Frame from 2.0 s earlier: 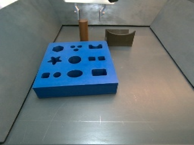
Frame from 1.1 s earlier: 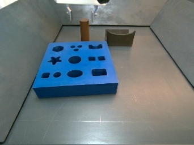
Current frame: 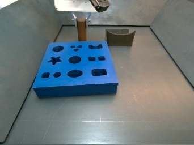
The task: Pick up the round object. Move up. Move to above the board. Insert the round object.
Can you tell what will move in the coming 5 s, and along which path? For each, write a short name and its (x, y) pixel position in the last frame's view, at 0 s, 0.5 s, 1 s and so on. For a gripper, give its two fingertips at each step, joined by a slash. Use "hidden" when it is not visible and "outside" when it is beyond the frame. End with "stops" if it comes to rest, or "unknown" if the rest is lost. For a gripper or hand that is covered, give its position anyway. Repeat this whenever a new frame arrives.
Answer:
brown cylinder peg: (82, 31) (83, 29) (83, 28) (84, 27) (85, 26) (86, 24) (86, 23) (87, 22) (88, 21) (89, 20) (91, 13)
gripper: (86, 27)/(78, 27) (87, 27)/(79, 27) (87, 28)/(79, 27) (86, 27)/(78, 27) (86, 27)/(78, 27) (86, 27)/(78, 27) (86, 27)/(78, 27) (86, 27)/(78, 27) (86, 27)/(78, 27) (90, 24)/(82, 24) (96, 9)/(88, 9)

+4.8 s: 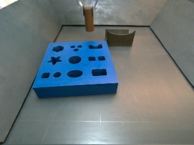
brown cylinder peg: (89, 19) (95, 4) (99, 1) hidden hidden (93, 6) (91, 20) (88, 29) (84, 35) (80, 41) (77, 44)
gripper: (94, 15)/(85, 16) outside outside outside outside outside (100, 19)/(85, 18) (96, 22)/(82, 20) (87, 24)/(73, 22) (86, 36)/(73, 34) (84, 43)/(71, 41)

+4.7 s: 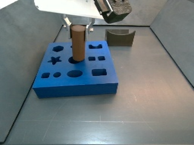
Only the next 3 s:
brown cylinder peg: (79, 43) (76, 44) (73, 45) (71, 46) (76, 49) (75, 54) (75, 54)
gripper: (86, 40)/(74, 38) (82, 43)/(70, 41) (83, 42)/(71, 40) (78, 43)/(66, 41) (83, 47)/(71, 45) (82, 52)/(70, 50) (82, 52)/(71, 50)

